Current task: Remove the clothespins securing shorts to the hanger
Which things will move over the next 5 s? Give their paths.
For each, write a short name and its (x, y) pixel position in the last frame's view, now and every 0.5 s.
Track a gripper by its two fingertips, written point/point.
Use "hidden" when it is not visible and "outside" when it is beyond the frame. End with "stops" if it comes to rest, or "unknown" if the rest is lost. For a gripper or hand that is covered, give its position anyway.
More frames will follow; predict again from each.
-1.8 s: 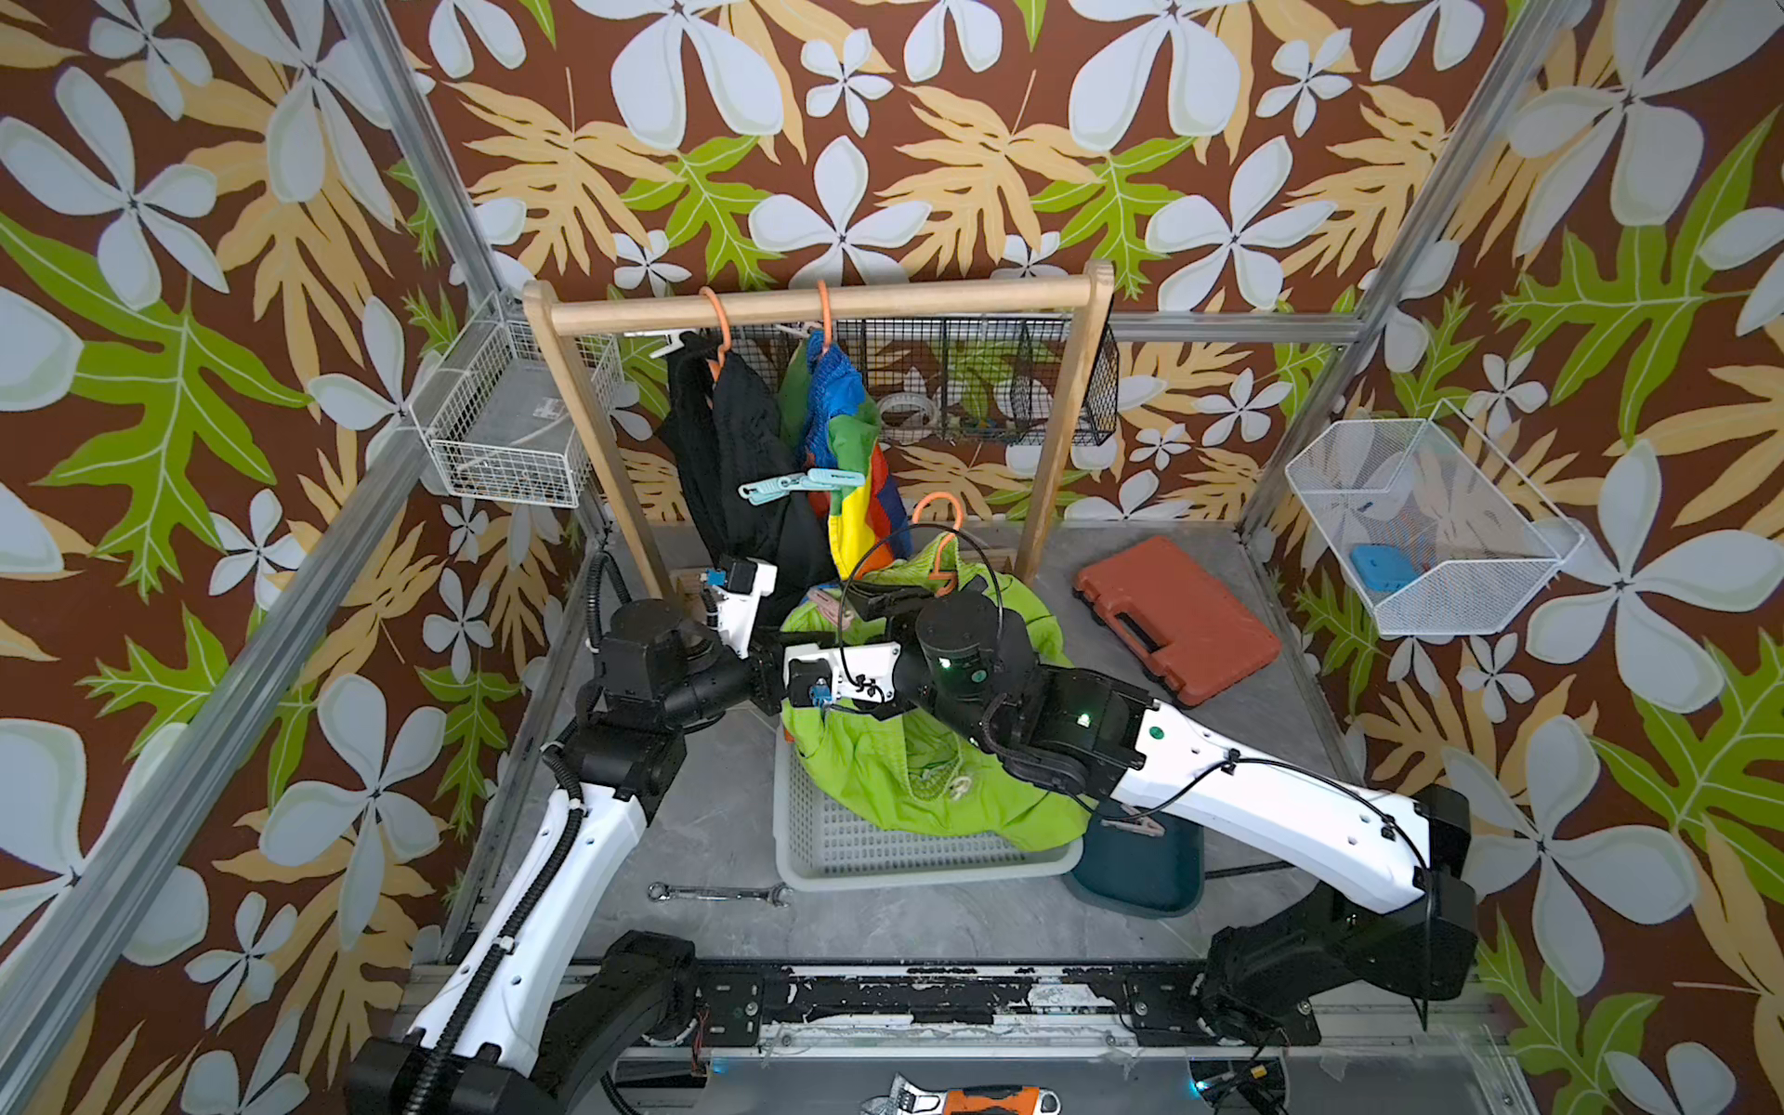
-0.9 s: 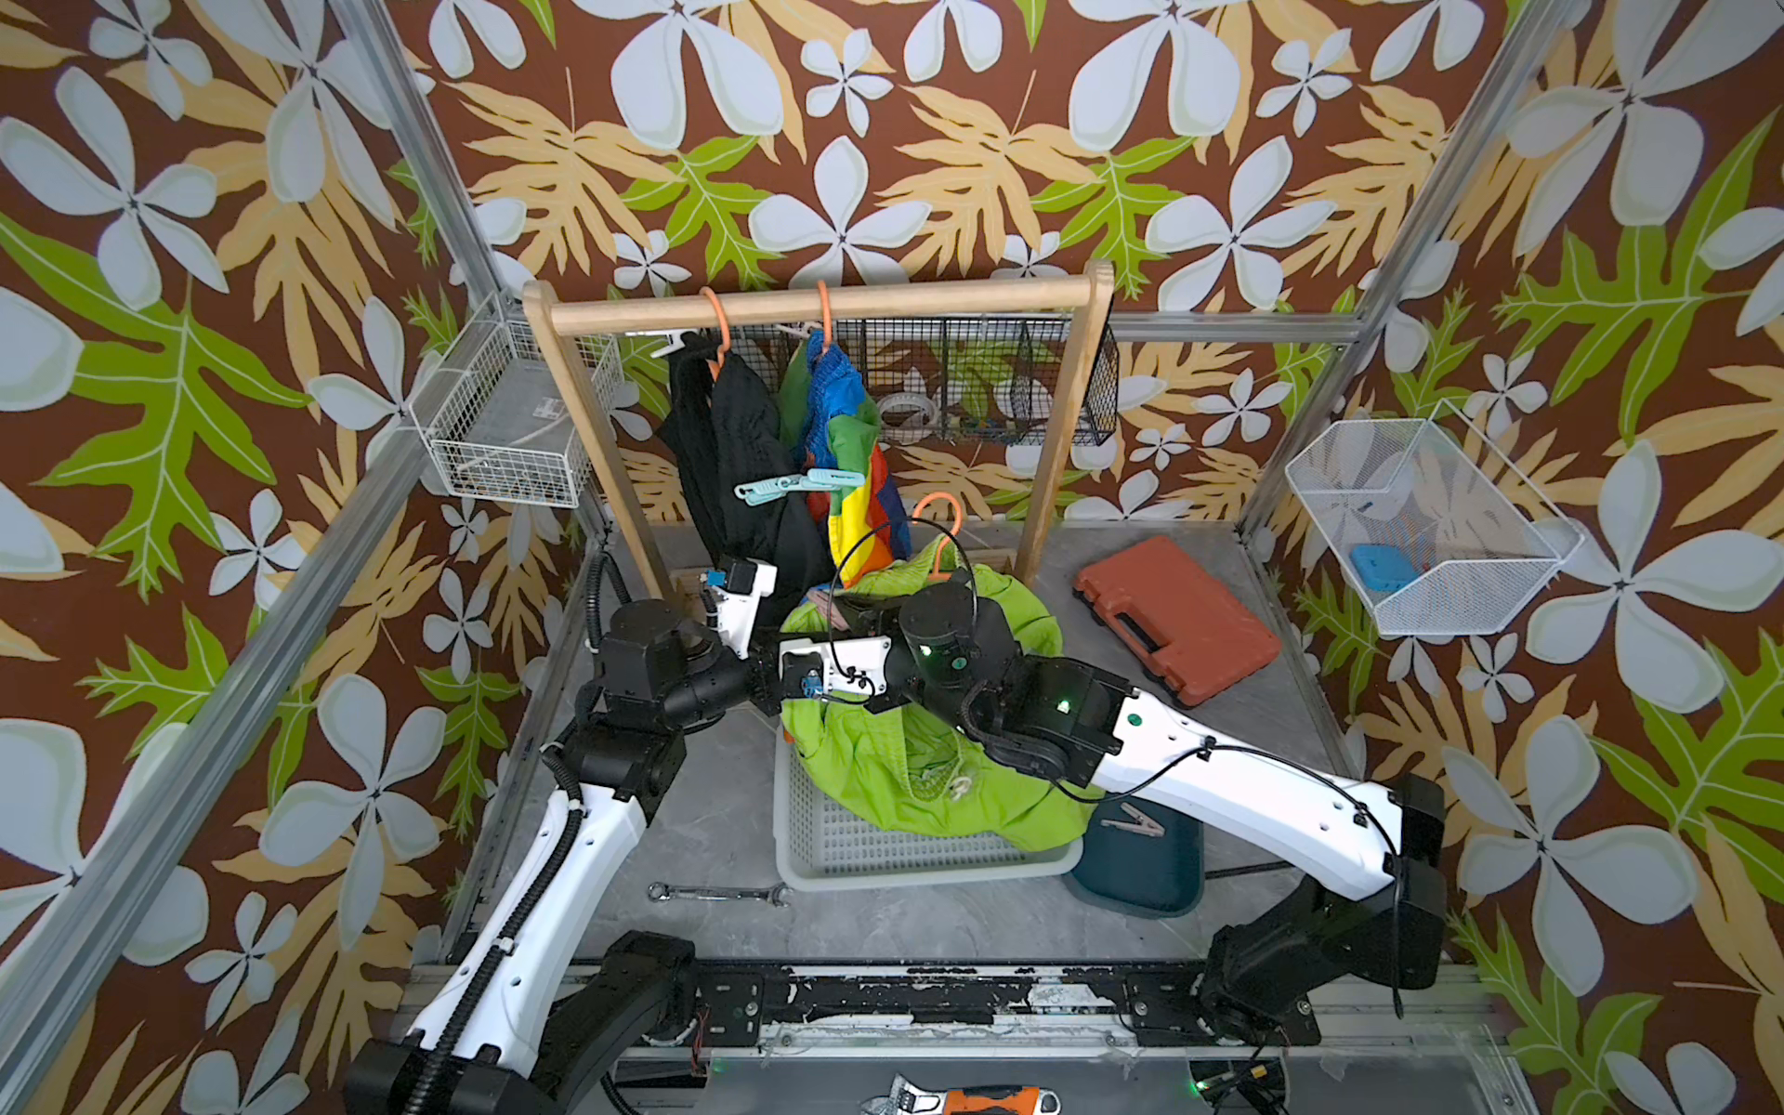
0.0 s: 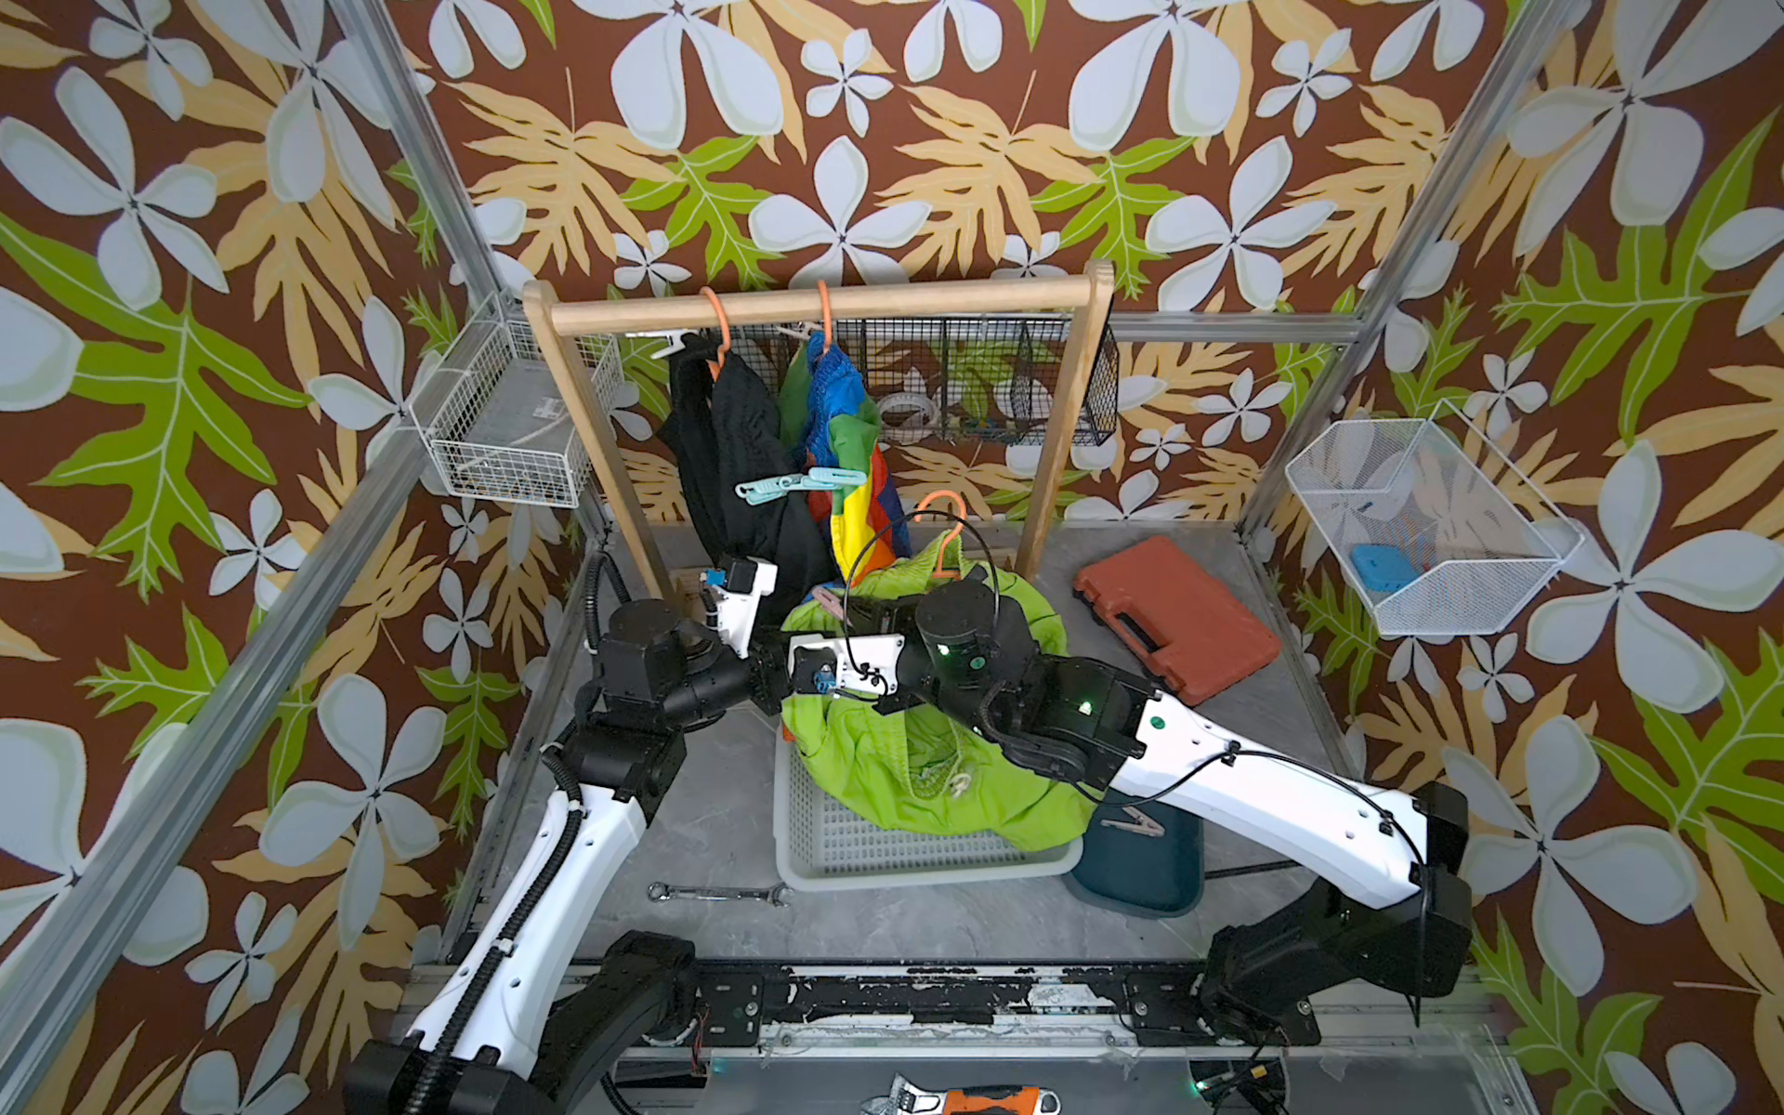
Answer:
pink clothespin: (831, 602) (884, 608) (1072, 668) (1133, 749) (1151, 800) hidden (1129, 772) stops
robot's right gripper: (848, 618)/(848, 612) (901, 627)/(903, 621) (1091, 676)/(1099, 672) (1140, 771)/(1149, 772) (1136, 804)/(1168, 817) (1107, 742)/(1155, 750) (1035, 574)/(1090, 562) (979, 541)/(1026, 521) (963, 532)/(1001, 517) (955, 522)/(970, 516) (963, 516)/(964, 516)

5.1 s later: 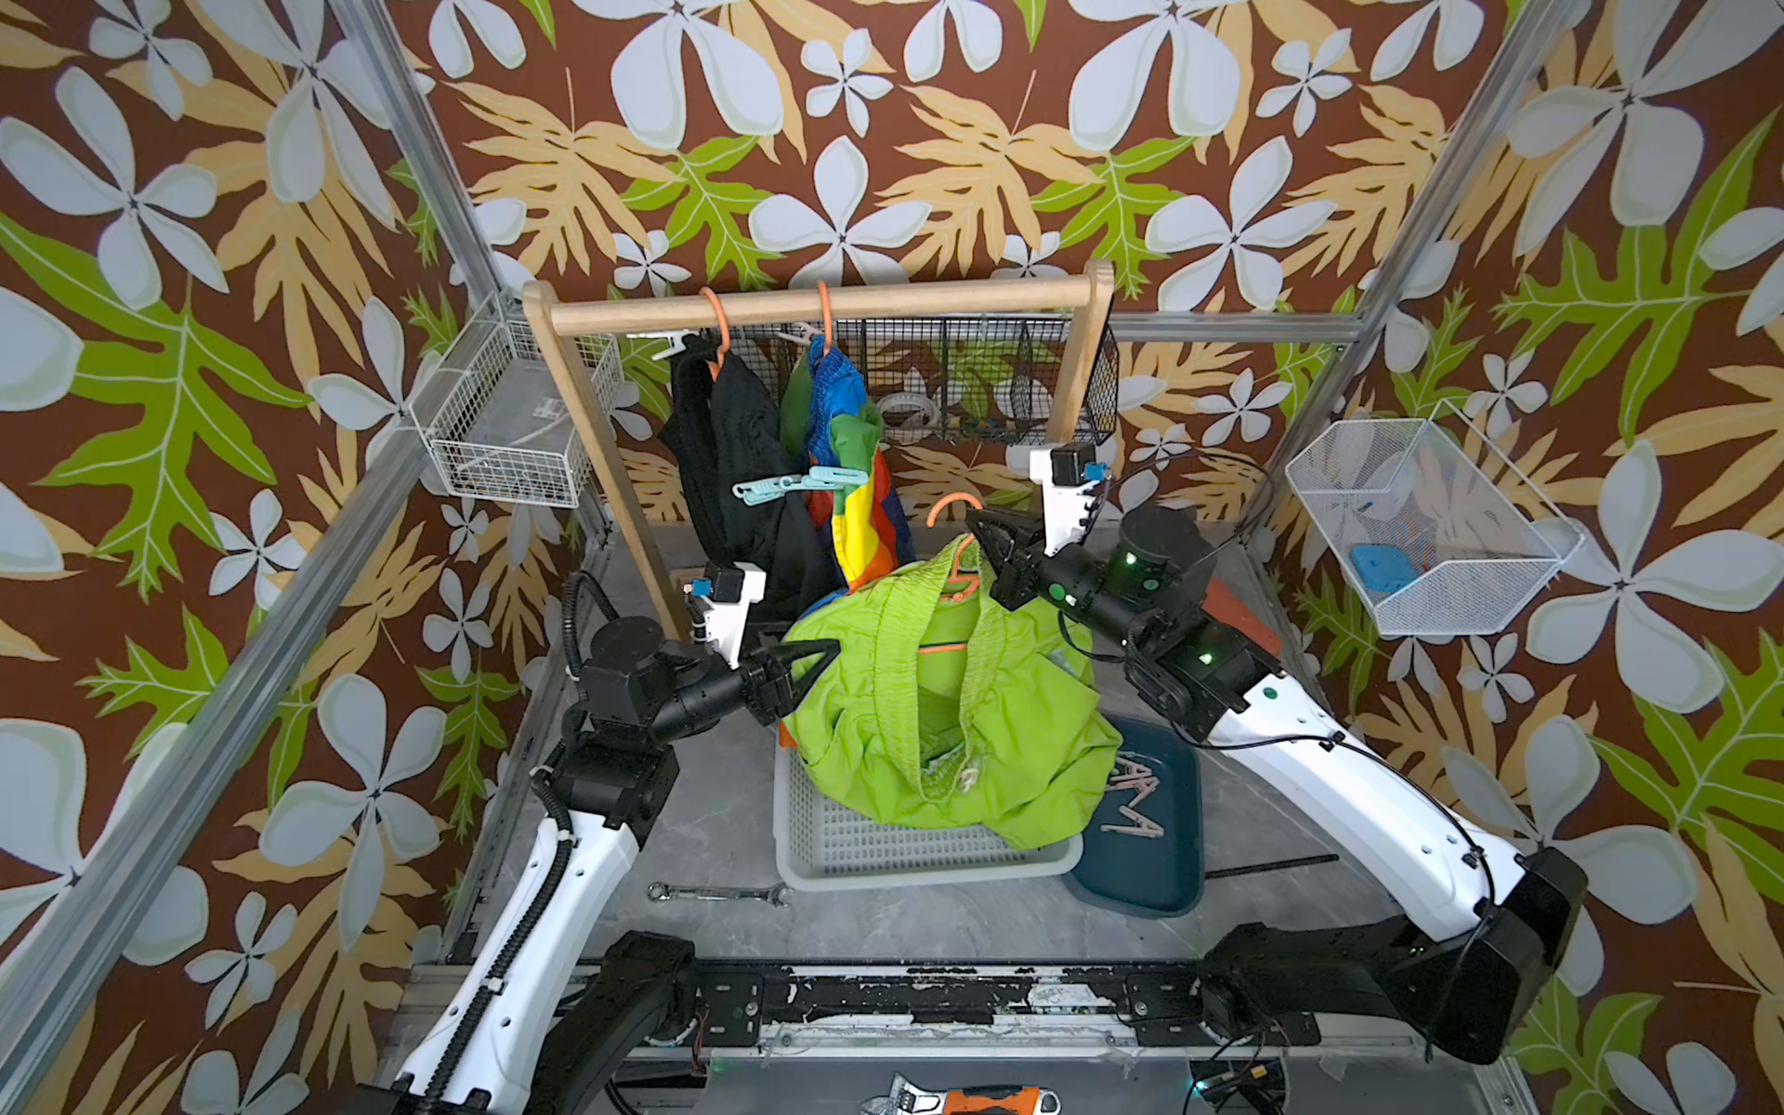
orange hanger: (942, 616) (964, 613) (976, 613) (976, 615) (971, 614) (961, 613) (946, 598) (950, 601) (962, 627) (949, 666) (936, 706)
light teal clothespin: (836, 479) (853, 479) (859, 477) (859, 477) (850, 473) (825, 466) (791, 461) (790, 468) (806, 479) stops
robot's left gripper: (814, 626)/(838, 646) (806, 595)/(880, 631) (870, 606)/(961, 633) (885, 608)/(975, 623) (907, 605)/(913, 606) (830, 580)/(836, 581) (780, 563)/(785, 563) (760, 560)/(765, 560) (805, 594)/(809, 594) (812, 619)/(817, 619) (787, 604)/(791, 604)
robot's right gripper: (968, 516)/(969, 515) (1004, 516)/(1005, 515) (1023, 526)/(1024, 525) (1029, 533)/(1030, 532) (1025, 537)/(1026, 536) (1034, 573)/(1035, 572) (1054, 591)/(1055, 590) (1069, 597)/(1069, 597) (1050, 515)/(1051, 514) (982, 444)/(983, 444) (1085, 413)/(1086, 413)

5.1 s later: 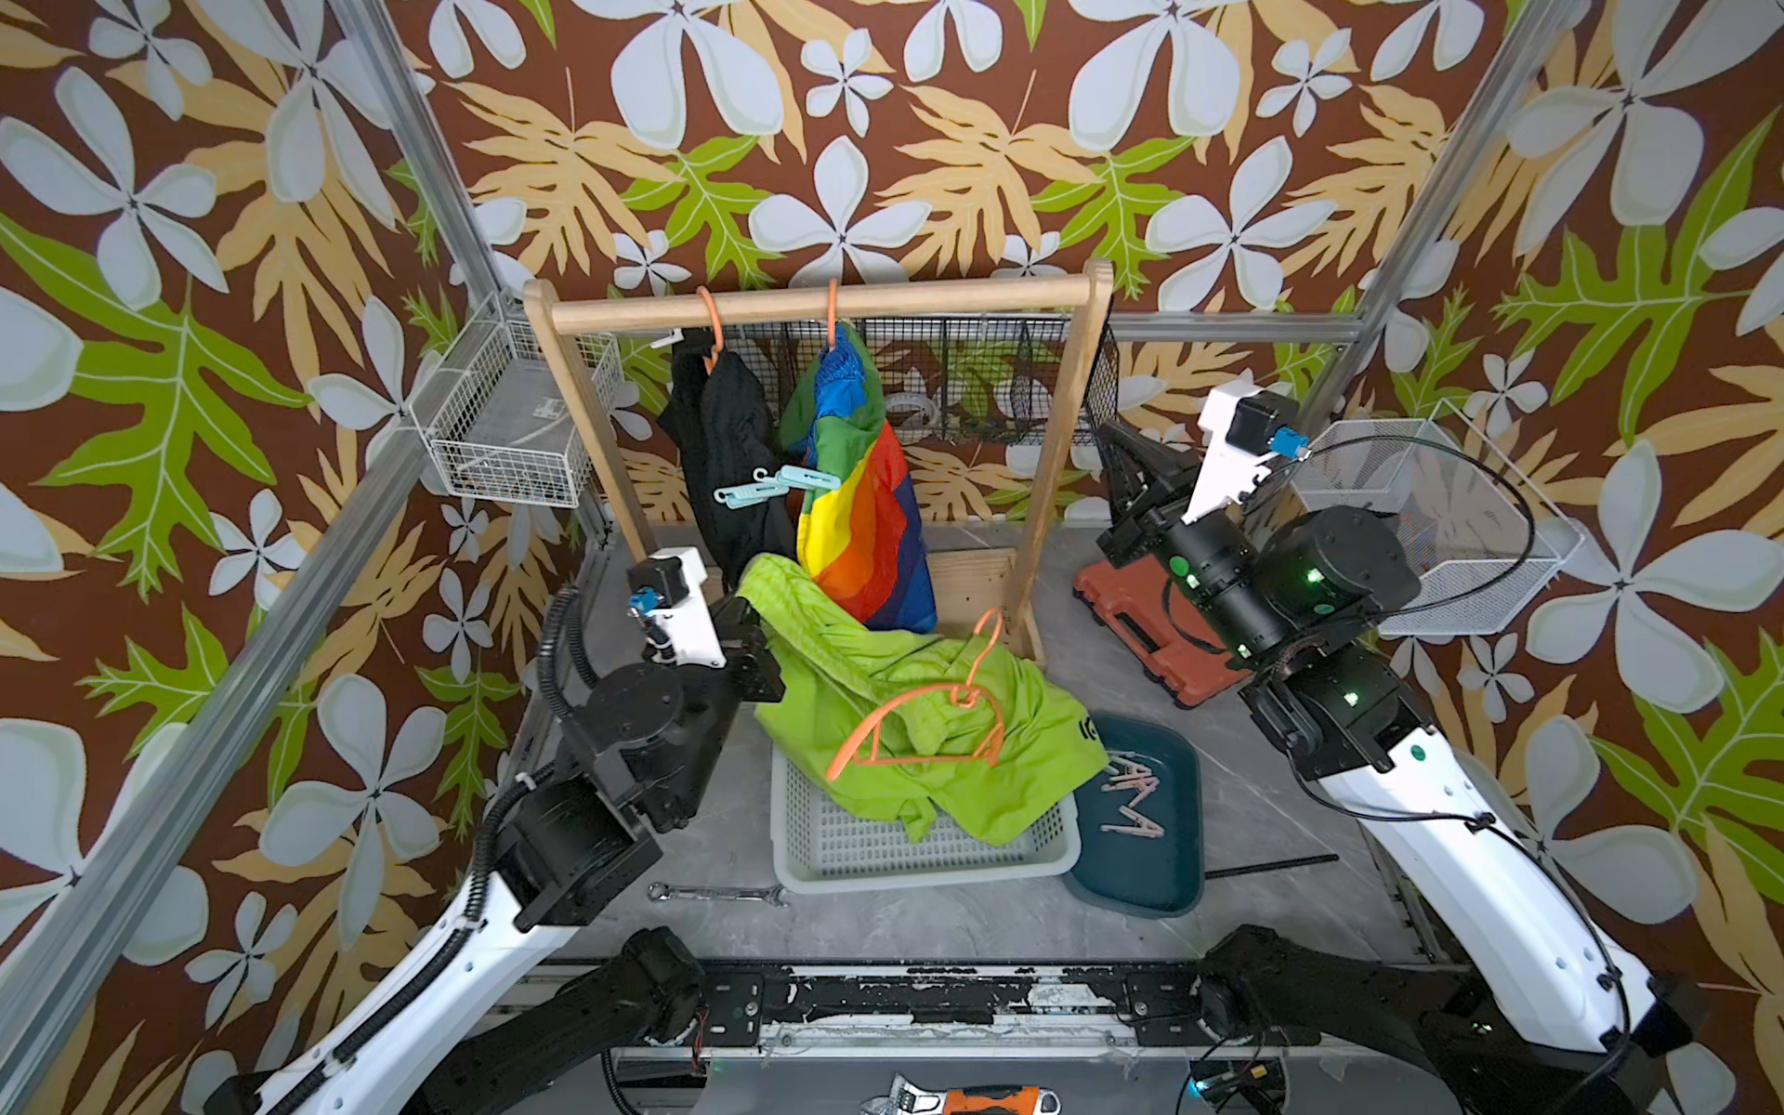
lime green shorts: (928, 722) (886, 731) (860, 734) (855, 730) (850, 730) (850, 730) (850, 730) (850, 730) (846, 727) (842, 724) (860, 730)
orange hanger: (934, 714) (868, 837) (828, 912) (828, 912) (828, 912) (828, 912) (828, 912) (831, 850) (888, 760) (975, 647) (1133, 464)
light teal clothespin: (808, 479) (814, 479) (822, 481) (833, 482) (836, 482) stops
robot's left gripper: (752, 587)/(757, 587) (739, 602)/(744, 601) (775, 582)/(780, 582) (779, 572)/(783, 572) (782, 574)/(786, 574) (782, 572)/(786, 572) (782, 574)/(786, 574) (783, 575)/(787, 575) (769, 557)/(773, 557) (745, 555)/(749, 554) (798, 574)/(802, 574)
robot's right gripper: (1099, 431)/(1100, 430) (1031, 541)/(1066, 519) (988, 746)/(1008, 704) (977, 921)/(979, 851) (940, 949)/(938, 880) (932, 979)/(925, 910) (927, 946)/(927, 908) (919, 906)/(919, 905) (945, 832)/(945, 831) (1077, 719)/(1078, 718) (1201, 575)/(1203, 574)

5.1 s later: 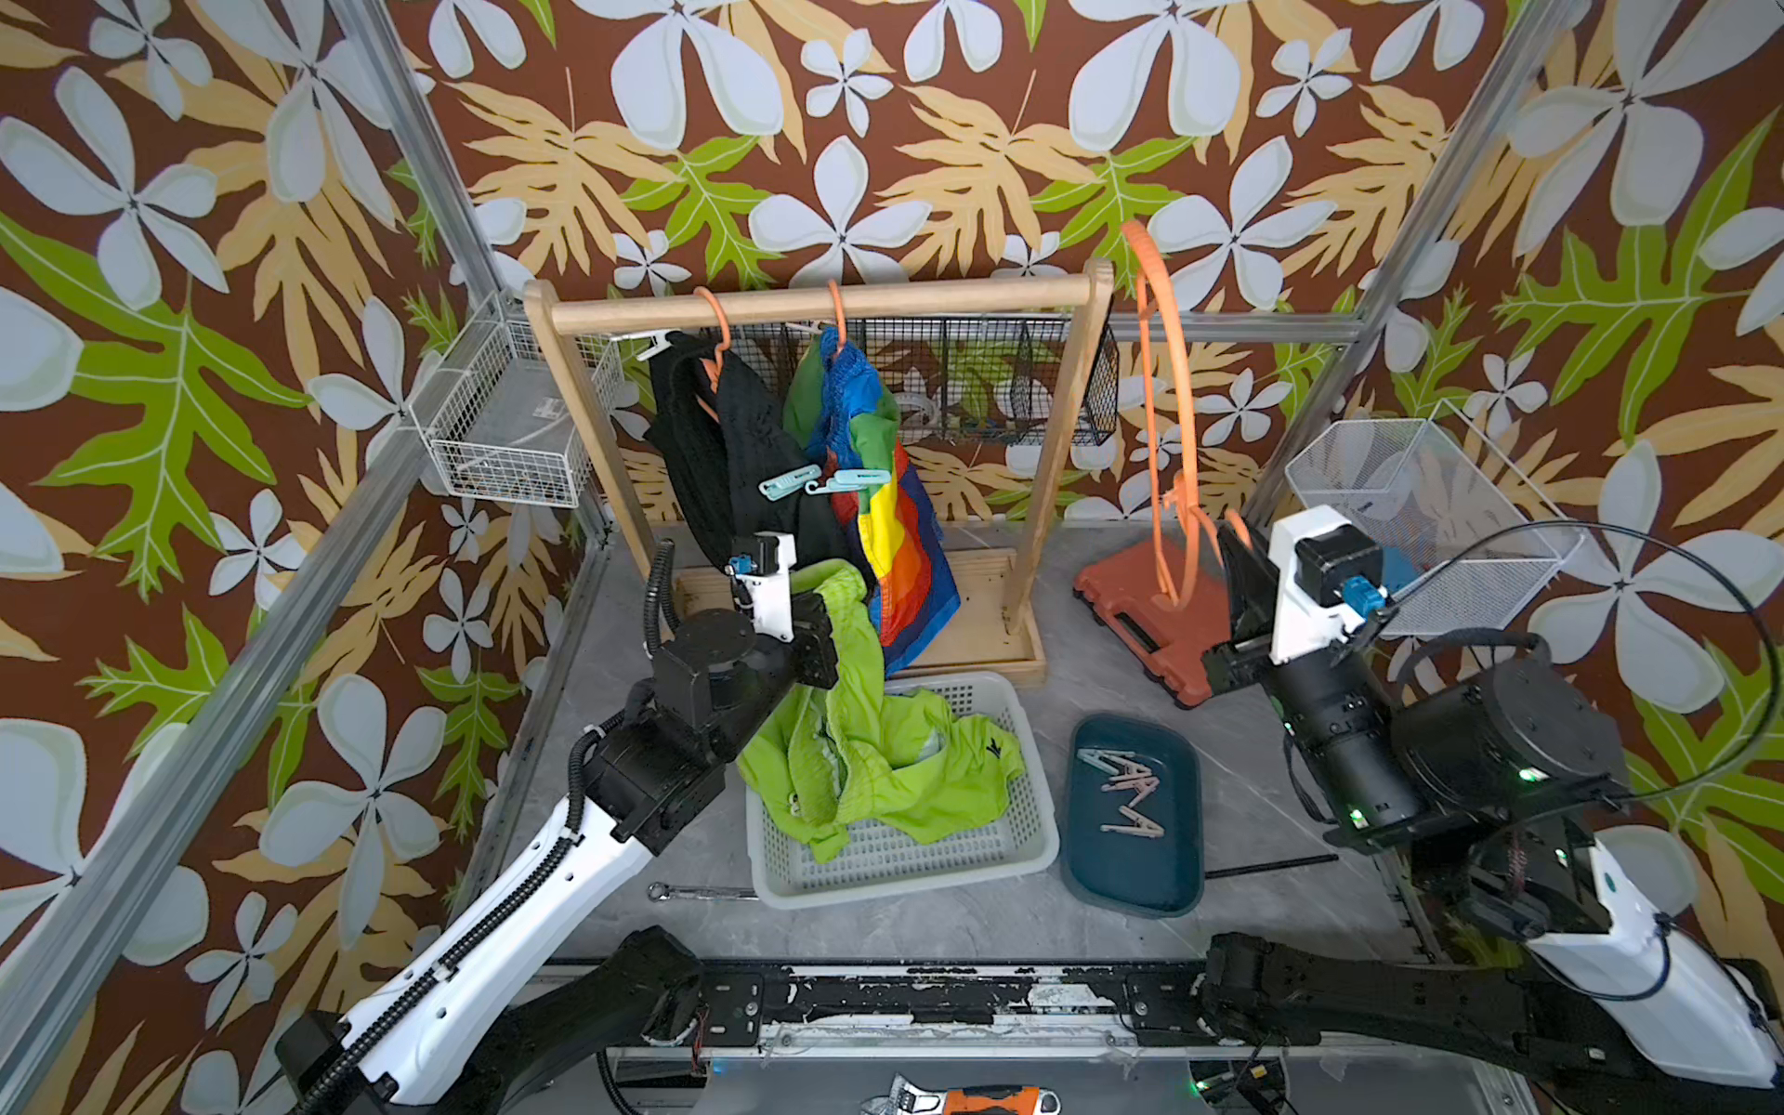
lime green shorts: (867, 733) (878, 764) (882, 773) stops
orange hanger: (1171, 418) (1009, 426) (1002, 436) (1003, 457) (1003, 520) (985, 585) (963, 620) (941, 655) (932, 664) (931, 663) (963, 666)
light teal clothespin: (856, 482) (873, 477) (880, 477) (884, 477) (880, 477) (864, 478) (840, 480) (816, 482) (806, 482) (810, 482) (826, 482)
robot's left gripper: (832, 592)/(836, 593) (919, 704)/(923, 705) (971, 748)/(975, 750) (909, 682)/(982, 710) (797, 548)/(896, 579) (787, 522)/(881, 566) (750, 510)/(849, 550) (743, 520)/(842, 565) (845, 575)/(916, 641) (838, 562)/(899, 620) (899, 551)/(939, 603)
robot's right gripper: (1210, 530)/(1212, 529) (1073, 476)/(1075, 475) (1051, 481)/(1053, 480) (1068, 494)/(1069, 493) (1062, 556)/(1063, 555) (1104, 621)/(1105, 620) (1087, 659)/(1088, 657) (991, 670)/(992, 669) (986, 688)/(987, 687) (986, 695)/(986, 694) (1006, 690)/(1007, 689)

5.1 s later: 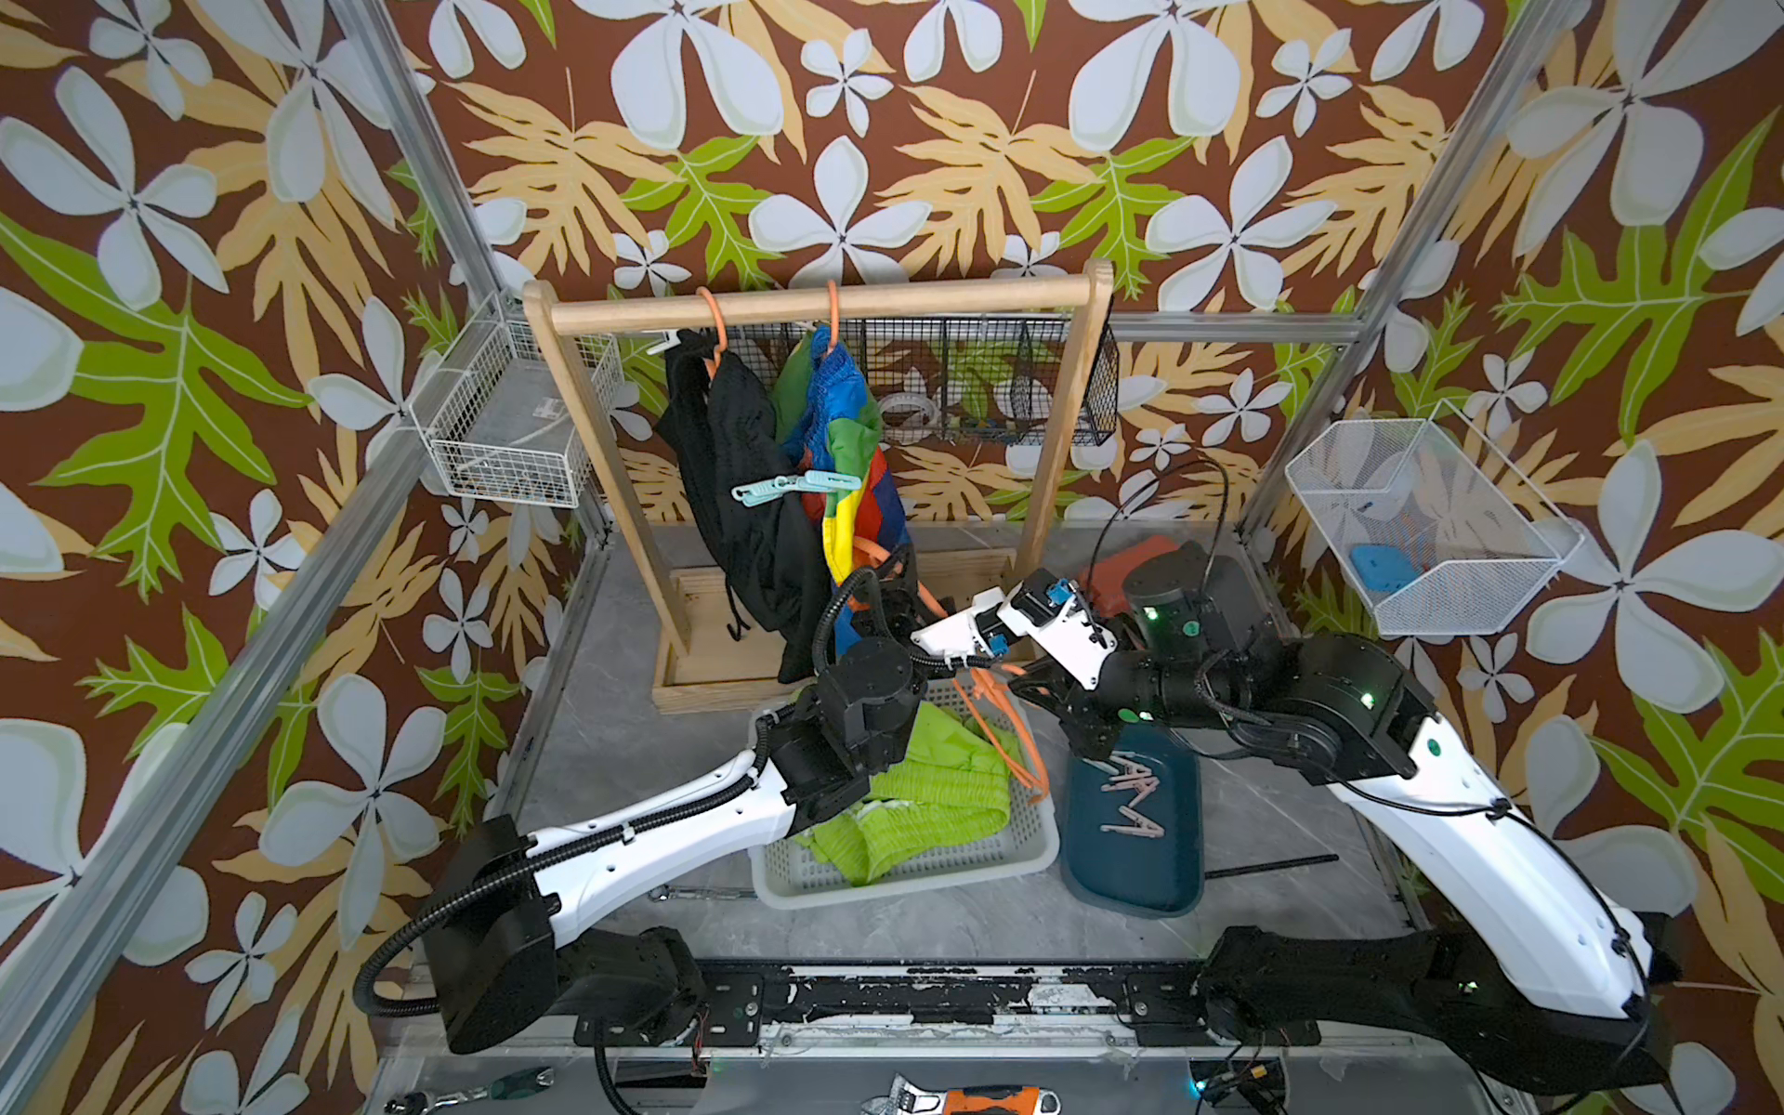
orange hanger: (967, 666) (1029, 706) (1051, 705) (1040, 663) (1037, 663) (1051, 647) (1055, 568) (1056, 474) (1004, 404) (1012, 374) (1001, 390)
light teal clothespin: (828, 482) (846, 482) (847, 482) (845, 482) (845, 482) (828, 475) (813, 477) (798, 481) (847, 482) (859, 468) (870, 471)
robot's left gripper: (910, 548)/(947, 599) (953, 582)/(955, 585) (933, 576)/(937, 580) (921, 560)/(926, 565) (919, 561)/(923, 565) (903, 544)/(932, 574) (898, 513)/(955, 564) (812, 481)/(901, 526) (759, 526)/(854, 561) (678, 541)/(783, 549) (648, 544)/(756, 537)
robot's right gripper: (1012, 689)/(1012, 687) (1052, 645)/(1053, 644) (1035, 630)/(1057, 608) (1080, 664)/(1144, 600) (1078, 708)/(1118, 666) (1101, 685)/(1106, 680) (1126, 630)/(1132, 626) (1115, 516)/(1122, 513) (1043, 457)/(1048, 454) (1045, 414)/(1051, 411) (1024, 460)/(1060, 442)

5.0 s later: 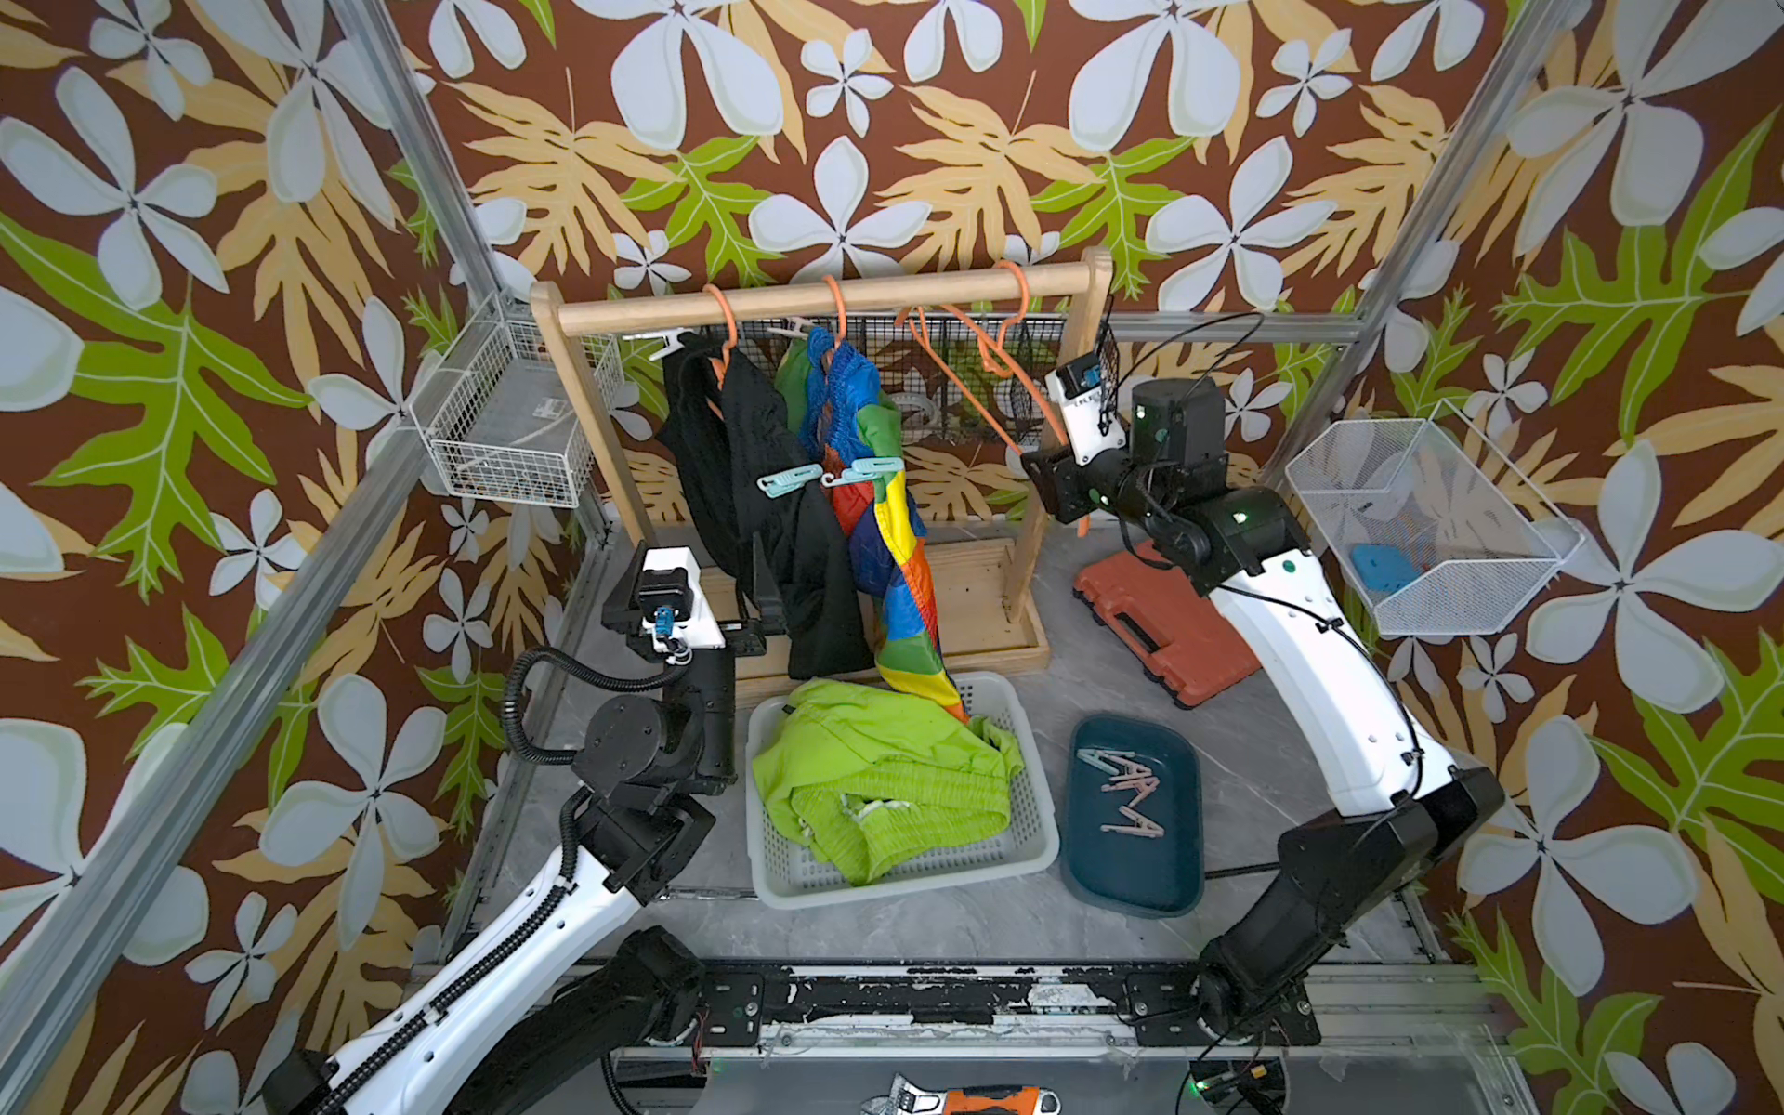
rainbow shorts: (873, 518) (873, 520) (873, 521) (873, 521) (873, 521) (873, 521) (874, 521) (877, 521) (893, 515) (900, 515) (926, 518)
light teal clothespin: (870, 471) (870, 471) (870, 471) (870, 471) (870, 471) (870, 471) (869, 471) (867, 471) (890, 467) (900, 453) (898, 407)
robot's left gripper: (648, 544)/(756, 537) (664, 573)/(747, 557) (781, 652)/(847, 648) (860, 769)/(921, 776) (884, 732)/(954, 738) (757, 588)/(839, 572) (703, 527)/(779, 526) (651, 544)/(730, 540) stops
robot's right gripper: (1024, 460)/(1060, 442) (1090, 548)/(1155, 517) (1112, 602)/(1175, 569) (1107, 613)/(1169, 580) (1091, 615)/(1147, 574) (993, 578)/(1042, 523) (886, 502)/(939, 452) (861, 516)/(914, 473) (889, 486)/(938, 453) (894, 484)/(935, 457) (898, 419)/(944, 386)

